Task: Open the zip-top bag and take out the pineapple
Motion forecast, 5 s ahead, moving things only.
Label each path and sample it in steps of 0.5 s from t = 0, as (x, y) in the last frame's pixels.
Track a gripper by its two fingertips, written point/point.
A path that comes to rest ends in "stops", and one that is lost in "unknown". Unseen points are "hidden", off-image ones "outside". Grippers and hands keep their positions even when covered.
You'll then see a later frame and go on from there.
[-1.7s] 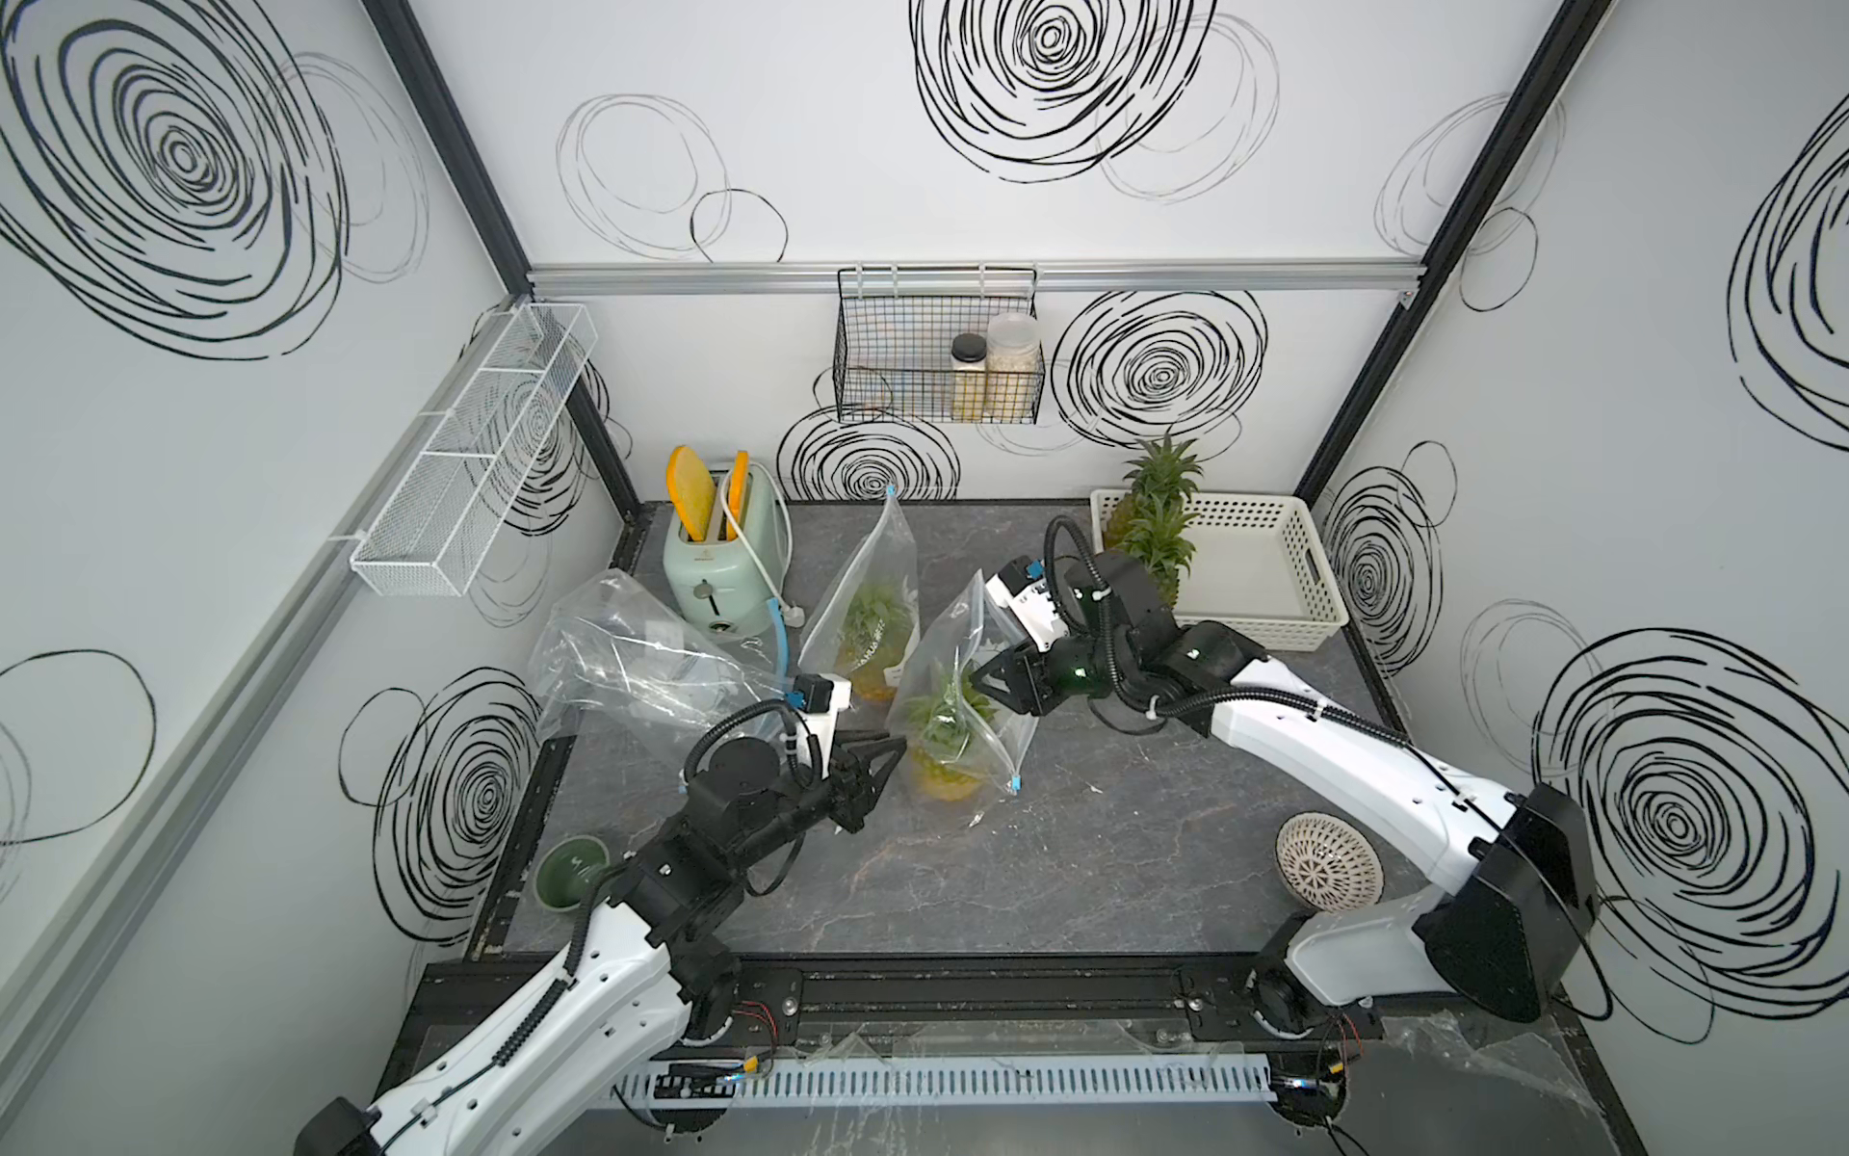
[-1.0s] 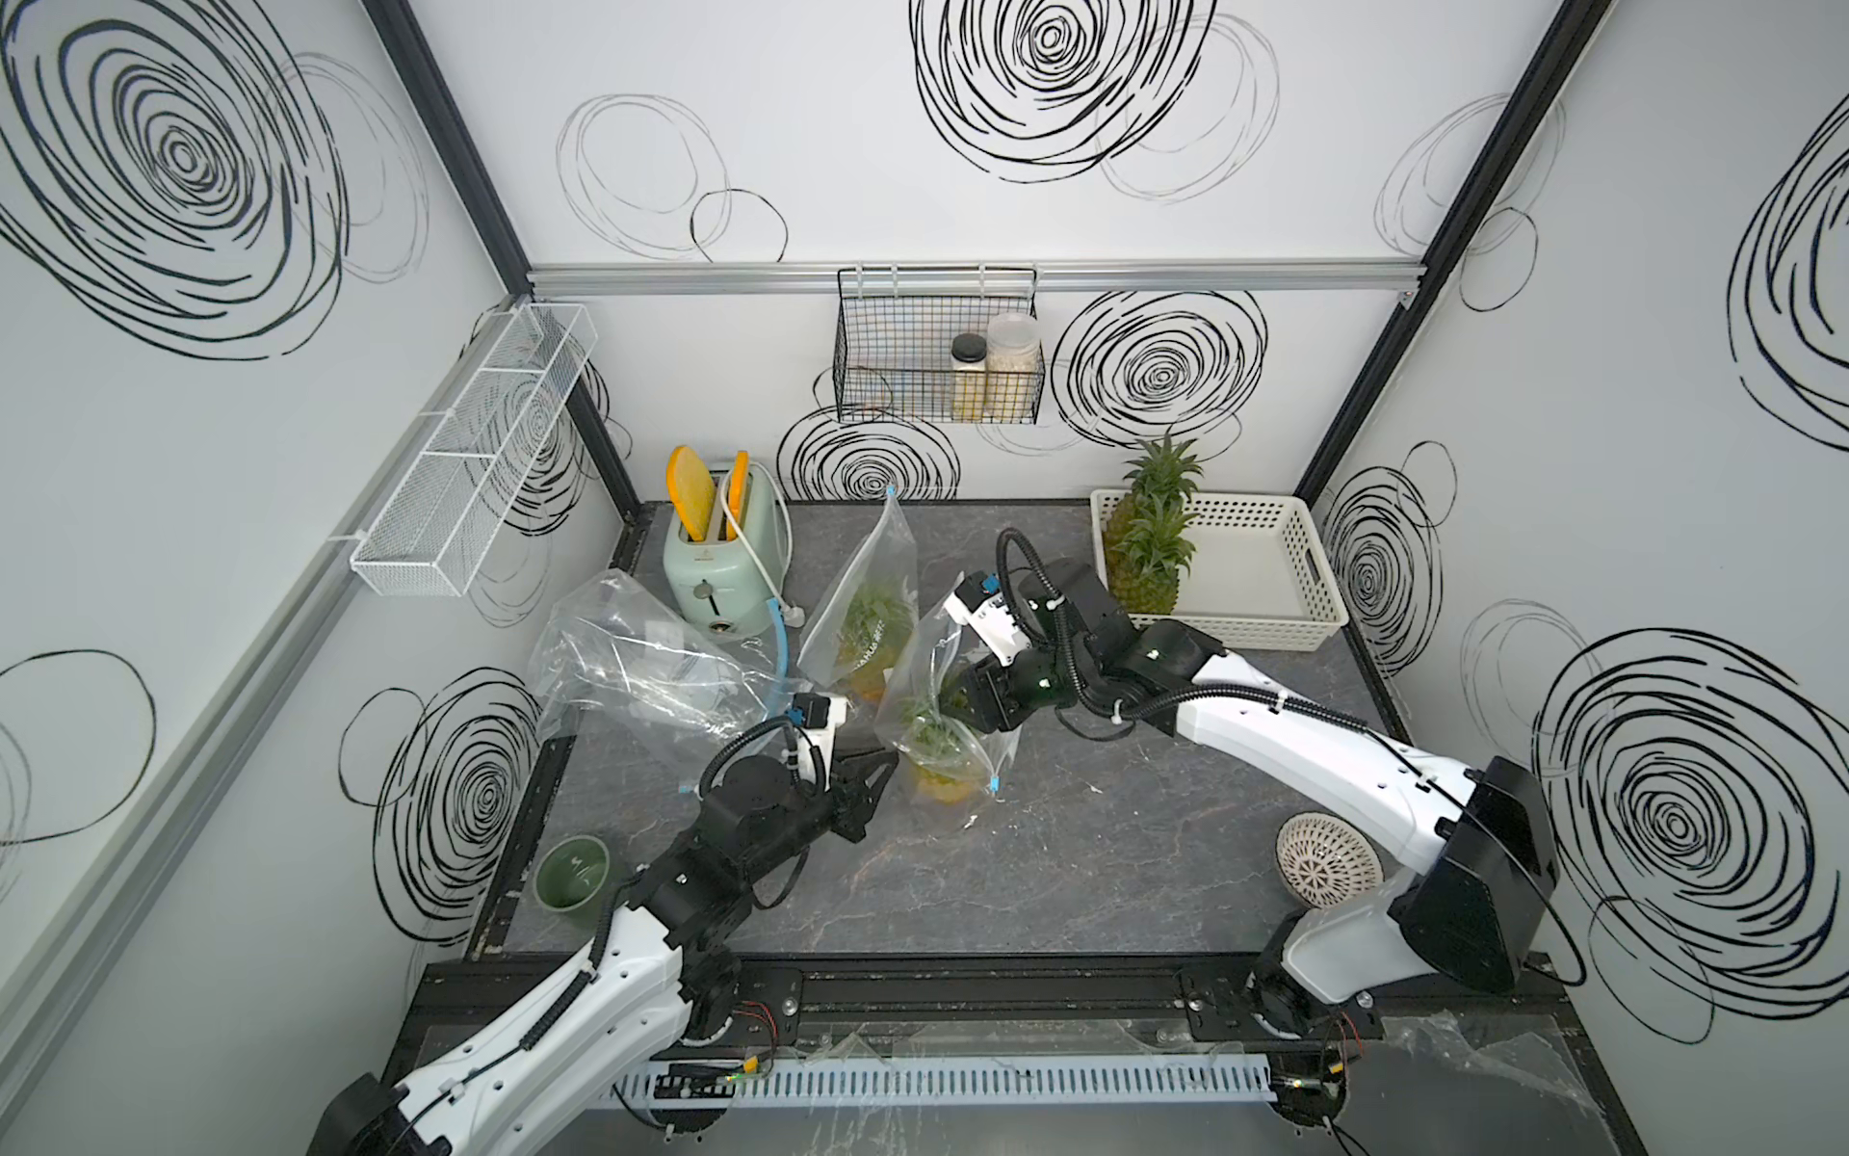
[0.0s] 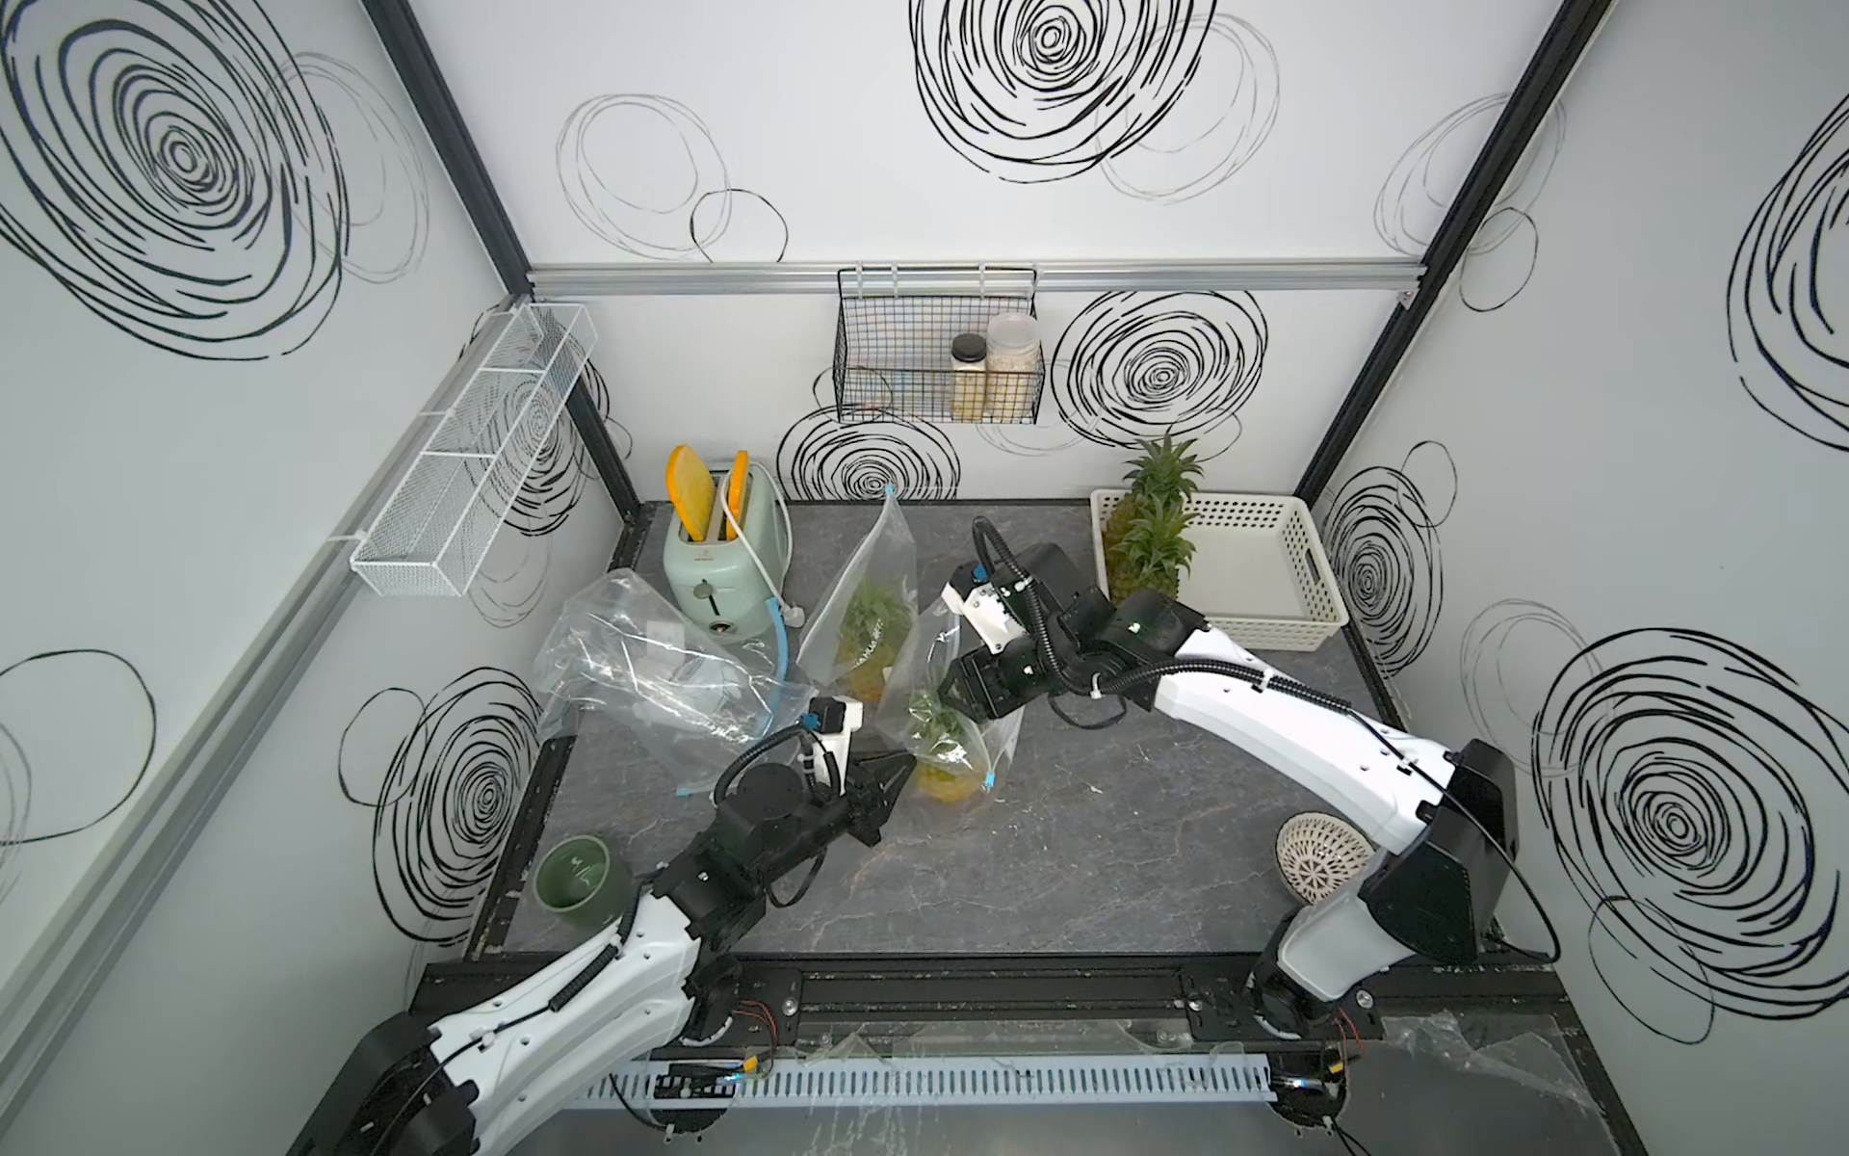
robot's left gripper: (905, 755)/(914, 759) (904, 753)/(913, 758) (904, 755)/(912, 759) (903, 755)/(912, 759) (906, 759)/(915, 763) (911, 759)/(919, 763) (921, 755)/(928, 759) (934, 754)/(939, 757) (944, 758)/(948, 760) (926, 747)/(940, 756) (924, 737)/(952, 755)
robot's right gripper: (942, 696)/(976, 679) (965, 675)/(986, 665) (953, 668)/(977, 657) (951, 673)/(977, 661) (926, 690)/(958, 673) (921, 701)/(949, 682) (931, 717)/(963, 701) (915, 722)/(948, 704) (916, 715)/(937, 704) (967, 696)/(969, 696) (982, 709)/(986, 707)

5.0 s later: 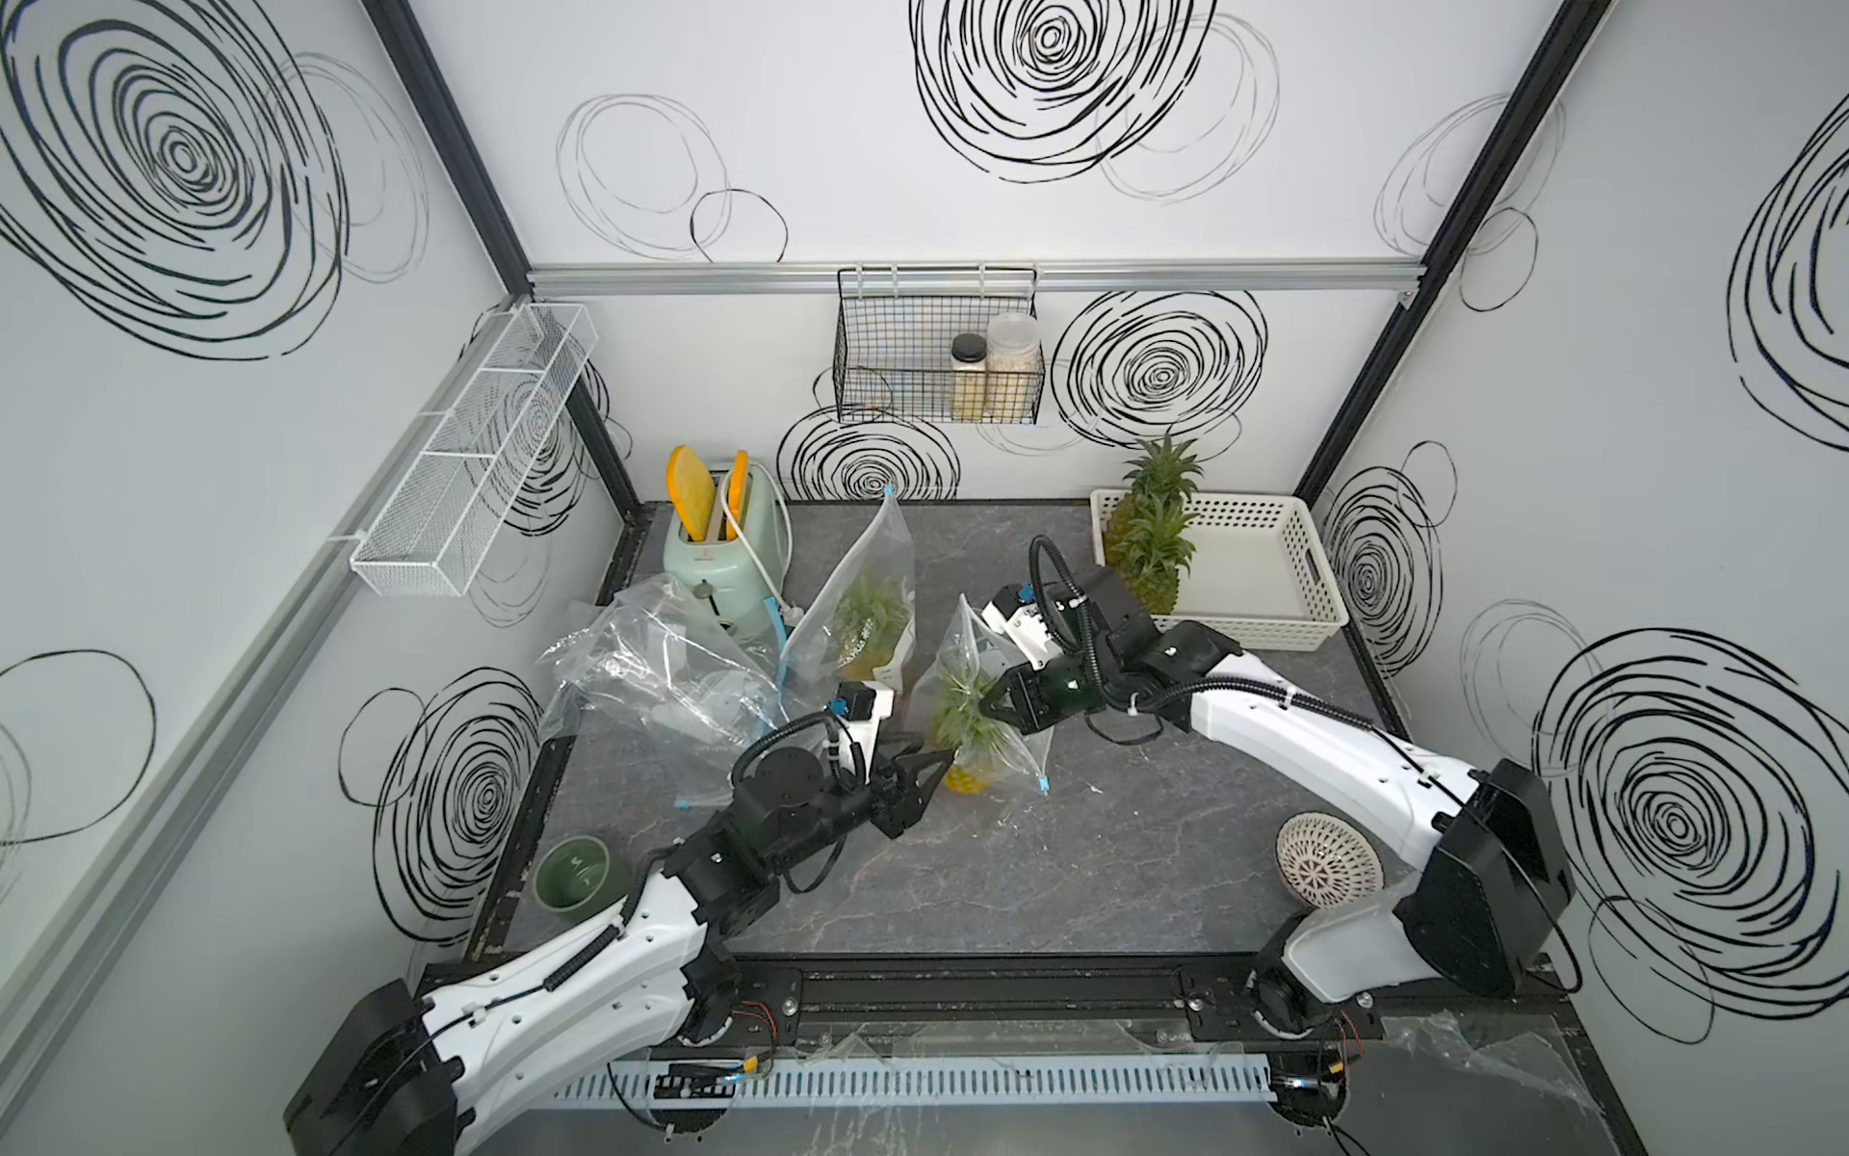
clear zip-top bag: (974, 705) (975, 704) (976, 703) (982, 700) (982, 705) (979, 713) (978, 715) (976, 716) (999, 713) (1049, 662) (1067, 612)
pineapple: (968, 731) (970, 731) (973, 731) (976, 733) (975, 738) (974, 742) (974, 743) (972, 745) (991, 746) (1026, 683) (1034, 622)
robot's left gripper: (924, 737)/(952, 755) (946, 735)/(973, 753) (949, 733)/(968, 745) (946, 741)/(960, 749) (947, 741)/(961, 750) (940, 752)/(953, 760) (940, 755)/(952, 762) (935, 751)/(946, 758) (922, 749)/(952, 766) (935, 785)/(967, 806) (996, 798)/(1019, 816)
robot's right gripper: (982, 709)/(986, 707) (987, 706)/(992, 703) (977, 714)/(986, 707) (998, 658)/(1010, 652) (999, 669)/(1011, 663) (972, 698)/(999, 684) (944, 711)/(985, 691) (947, 715)/(984, 697) (980, 700)/(989, 697) (1049, 630)/(1058, 627) (1060, 578)/(1069, 575)

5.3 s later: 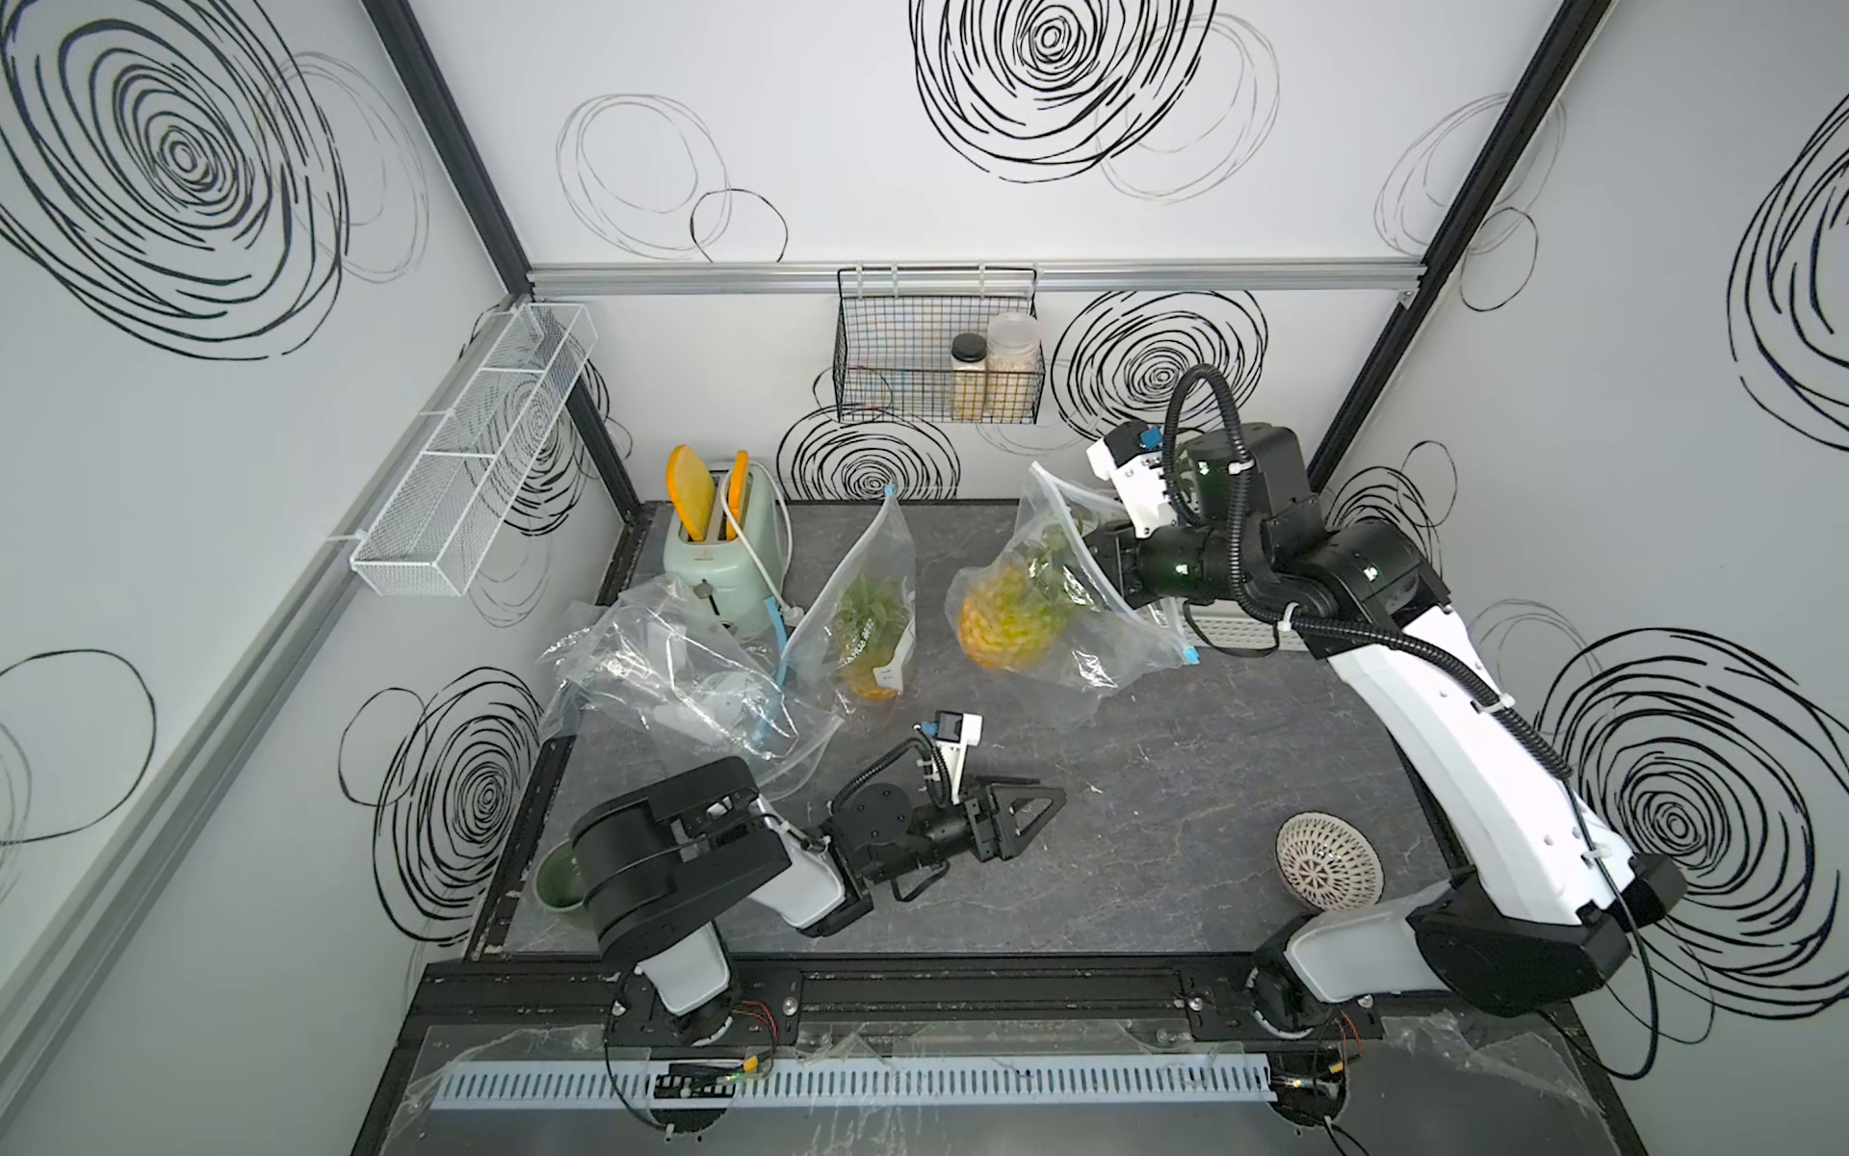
clear zip-top bag: (1063, 595) (1046, 601) (1033, 613) (1019, 600) (996, 570) (974, 540) (930, 497) (913, 506) (870, 511) (791, 520) (688, 520)
pineapple: (1029, 604) (1008, 613) (1006, 620) (1019, 622) (1040, 623) (1060, 624) (1072, 627) (1081, 659) (1090, 688) stops
robot's left gripper: (1038, 786)/(1063, 796) (1034, 728)/(1057, 733) (1045, 703)/(1046, 703) (997, 694)/(998, 694) (924, 600)/(925, 600) (836, 530)/(837, 530) (789, 471)/(790, 472) (771, 472)/(772, 472) (725, 423)/(726, 423) (633, 383)/(635, 383) (524, 411)/(526, 411)
robot's right gripper: (1057, 560)/(1066, 558) (1039, 567)/(1048, 563) (1043, 569)/(1051, 566) (1058, 574)/(1067, 571) (1111, 577)/(1119, 572) (1128, 594)/(1135, 589) (1136, 598)/(1143, 592) (1130, 618)/(1137, 613) (1123, 656)/(1131, 650) (1127, 648)/(1136, 643) (1125, 636)/(1133, 632)

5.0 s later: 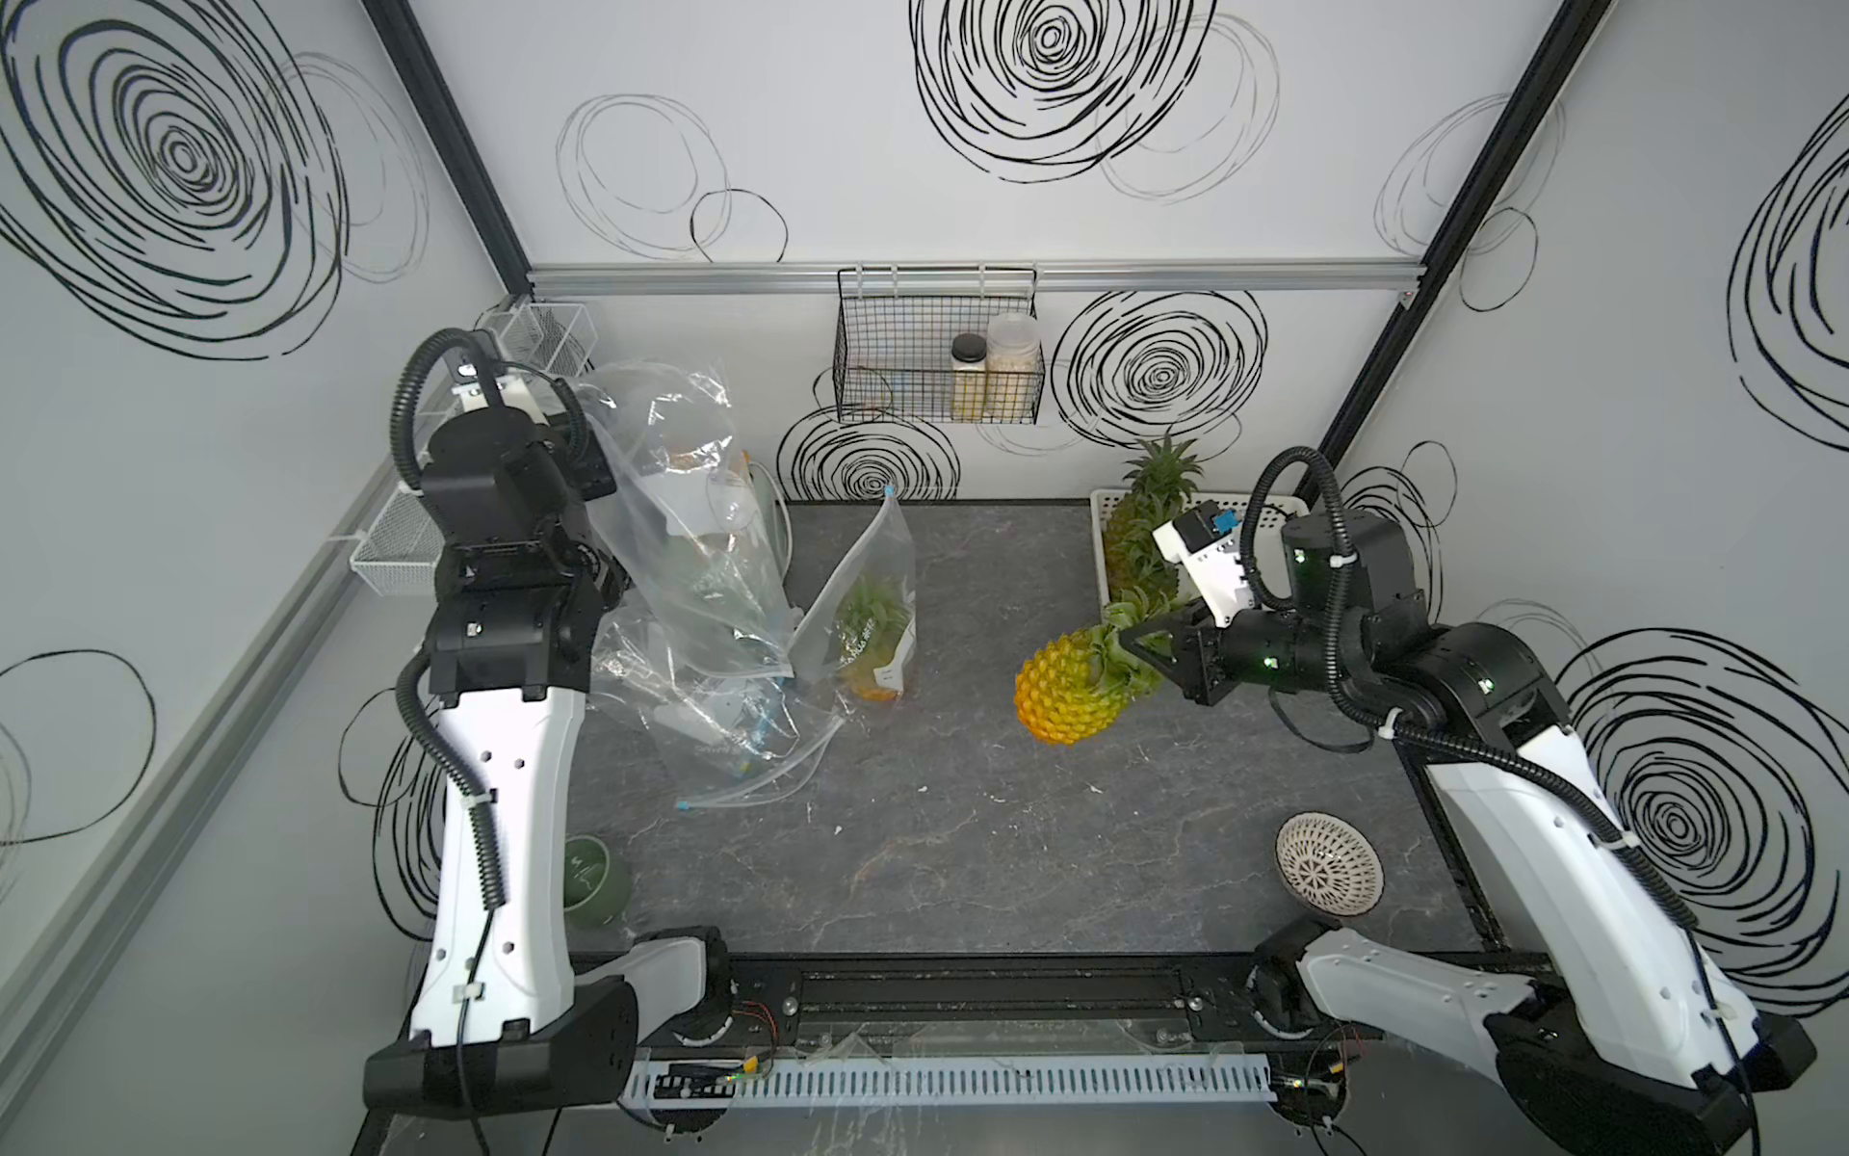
clear zip-top bag: (688, 520) (717, 555) (726, 557) (732, 551) stops
pineapple: (1092, 676) (1087, 674) (1092, 653) (1113, 626) (1147, 596) (1215, 555) (1278, 544) (1261, 534) (1237, 524) (1216, 504) (1216, 517)
robot's left gripper: (524, 411)/(526, 410) (590, 514)/(591, 514) (581, 544)/(638, 527) (548, 520)/(629, 495) (624, 522)/(710, 509) (694, 557)/(774, 558) (712, 570)/(789, 575) (720, 572)/(796, 578) stops
robot's right gripper: (1125, 636)/(1133, 632) (1120, 634)/(1128, 629) (1122, 616)/(1130, 612) (1144, 590)/(1153, 588) (1171, 567)/(1180, 566) (1240, 520)/(1252, 520) (1297, 506)/(1309, 506) (1281, 504)/(1292, 505) (1252, 502)/(1261, 503) (1236, 457)/(1246, 458) (1230, 479)/(1239, 480)

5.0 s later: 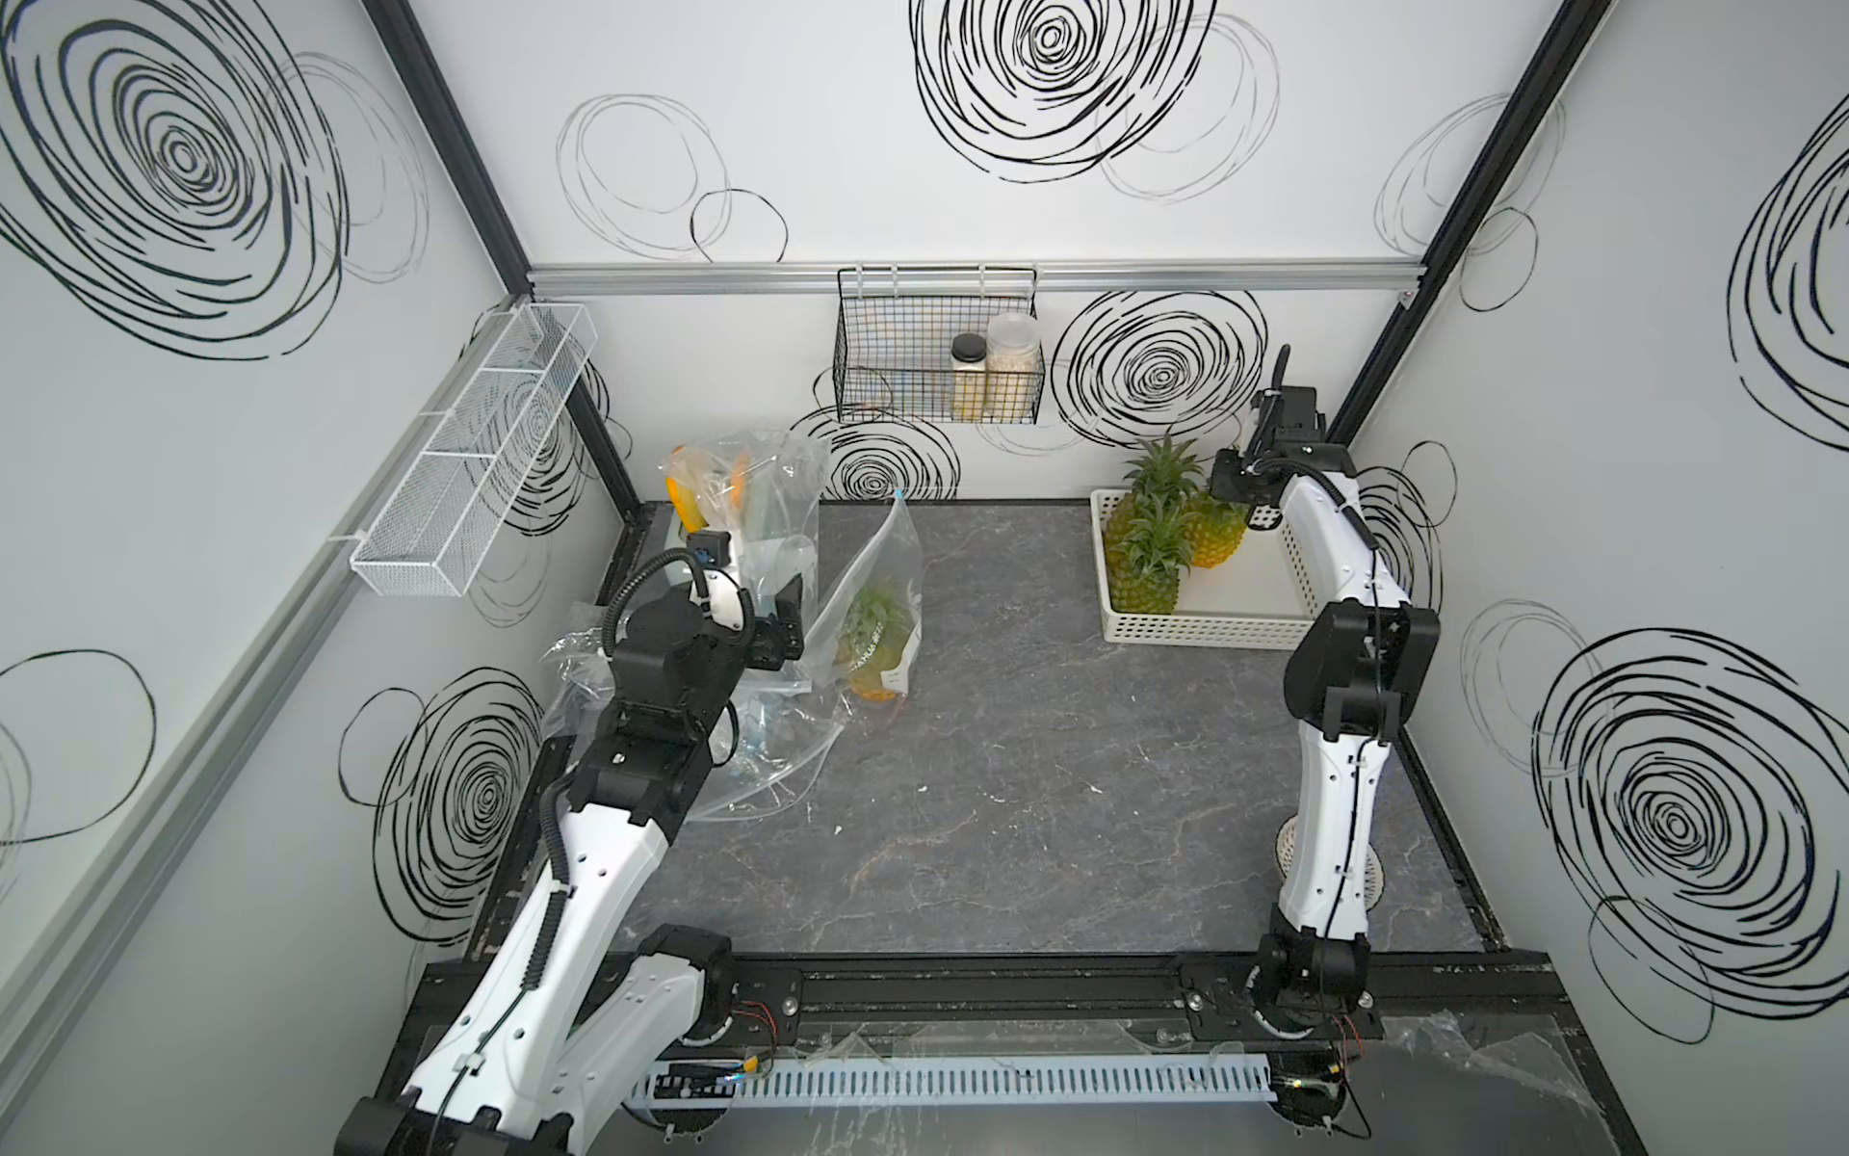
clear zip-top bag: (743, 543) (743, 543) (743, 543) (743, 543) (746, 541) (751, 538) (816, 544) (849, 577) stops
zip-top bag with white label: (870, 610) (870, 610) (870, 610) (870, 610) (873, 612) (878, 616) (949, 655) (976, 687) (976, 690) stops
small pineapple: (875, 644) (875, 644) (875, 644) (875, 644) (878, 646) (881, 647) (949, 692) (982, 728) stops
robot's left gripper: (727, 575)/(799, 581) (731, 576)/(802, 583) (744, 577)/(815, 587) (802, 509)/(876, 533) (838, 544)/(905, 566) (884, 589)/(885, 590) (954, 629)/(955, 630) (960, 636)/(960, 637) (958, 645)/(958, 647) (959, 653)/(960, 654) (951, 634)/(962, 659)
robot's right gripper: (1230, 478)/(1239, 480) (1214, 468)/(1242, 474) (1215, 443)/(1258, 451) (1173, 458)/(1223, 460) (1135, 527)/(1185, 524) (1142, 549)/(1190, 547) (1148, 565)/(1195, 561) (1120, 606)/(1156, 593) (1083, 636)/(1105, 611) (1067, 630)/(1077, 614) (1067, 627)/(1068, 626)

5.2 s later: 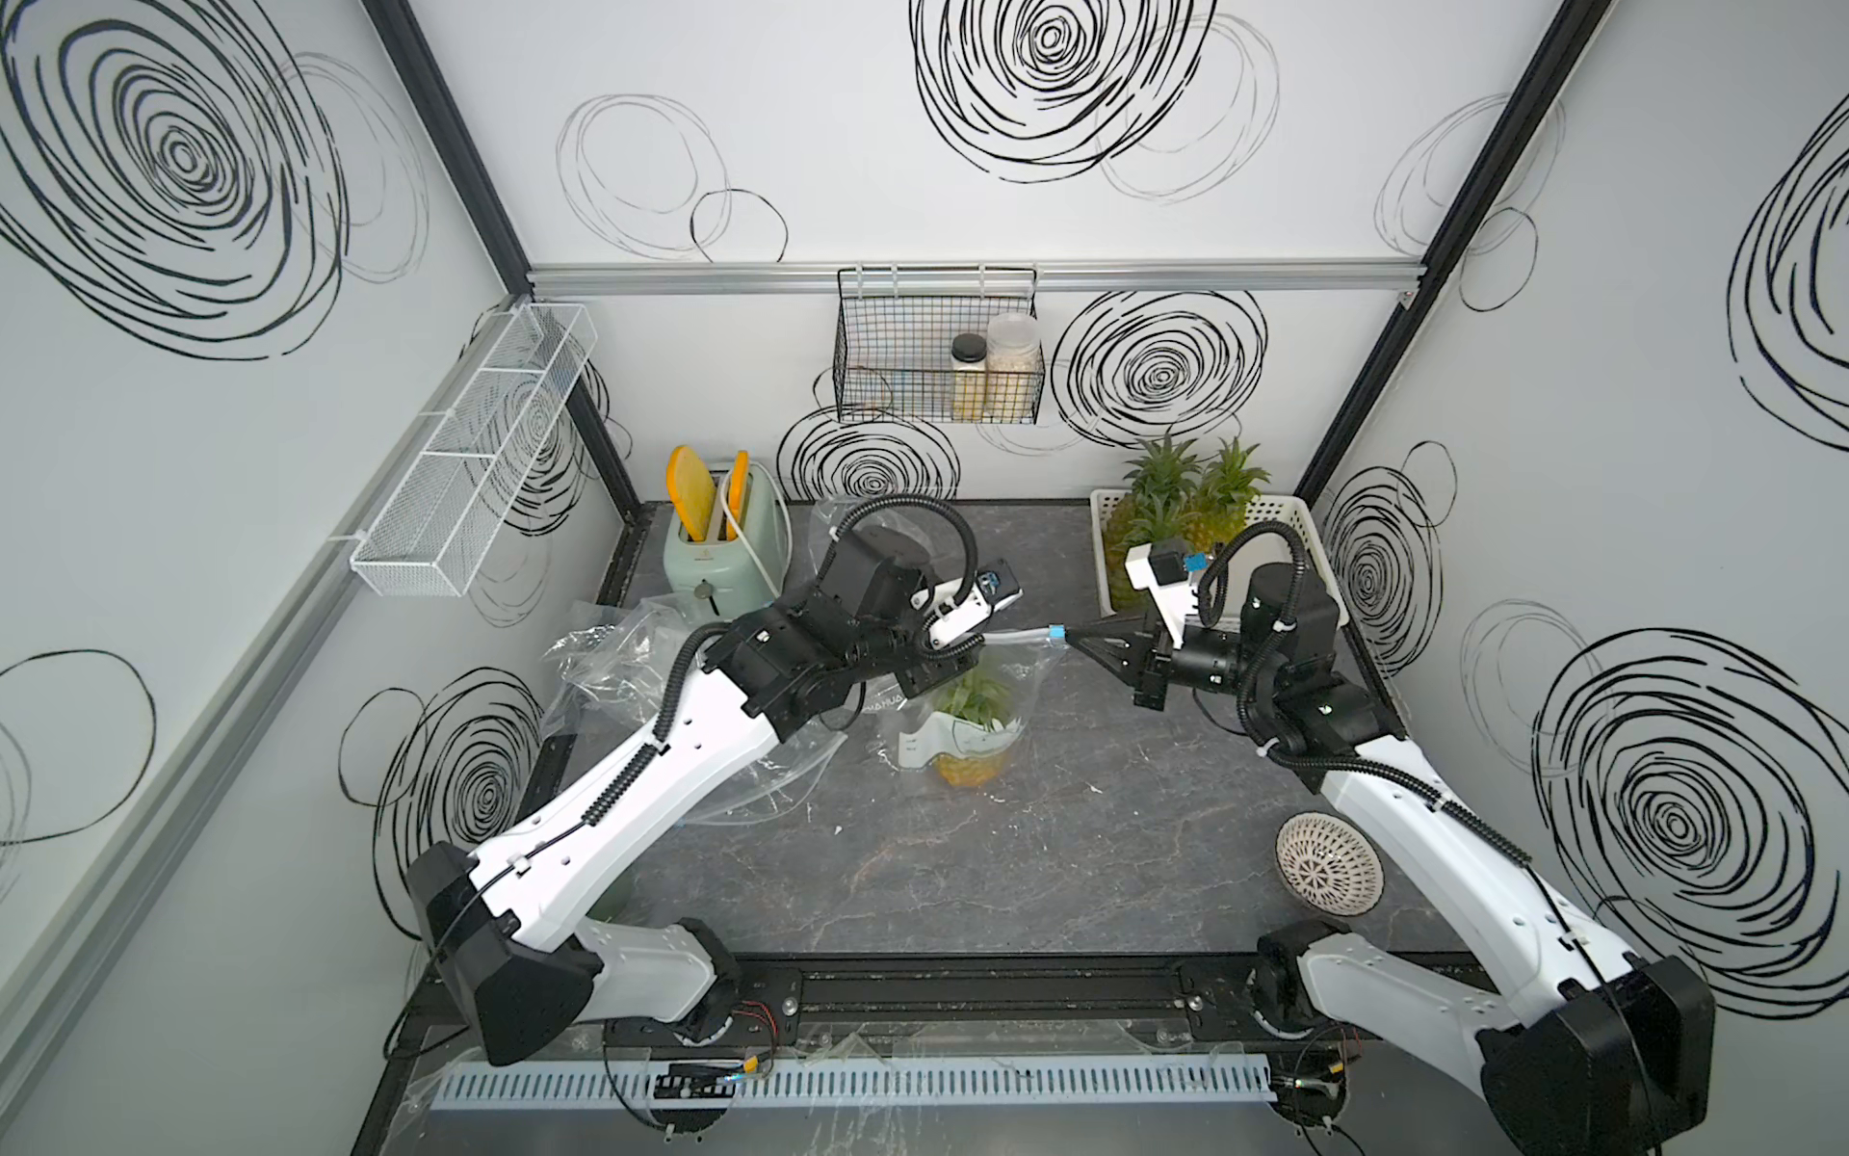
zip-top bag with white label: (962, 702) (956, 708) (956, 708) (956, 708) (962, 702) (991, 685) (993, 677) (994, 673) (995, 675) (1002, 678) (1011, 682)
robot's left gripper: (956, 600)/(979, 648) (1024, 624)/(1038, 671) (1034, 632)/(1044, 665) (1041, 636)/(1042, 642) (1021, 632)/(1023, 637) (957, 628)/(960, 634) (889, 658)/(893, 663) (861, 668)/(878, 684) (861, 605)/(865, 608) (898, 655)/(898, 656) (925, 698)/(926, 698)
robot's right gripper: (1066, 636)/(1066, 634) (1050, 645)/(1051, 644) (1049, 643)/(1050, 642) (1050, 641)/(1051, 640) (1057, 629)/(1057, 628) (1097, 601)/(1098, 600) (1113, 584)/(1114, 584) (1115, 579)/(1117, 578) (1119, 589)/(1143, 570) (1112, 678)/(1132, 670) (1062, 730)/(1067, 729)

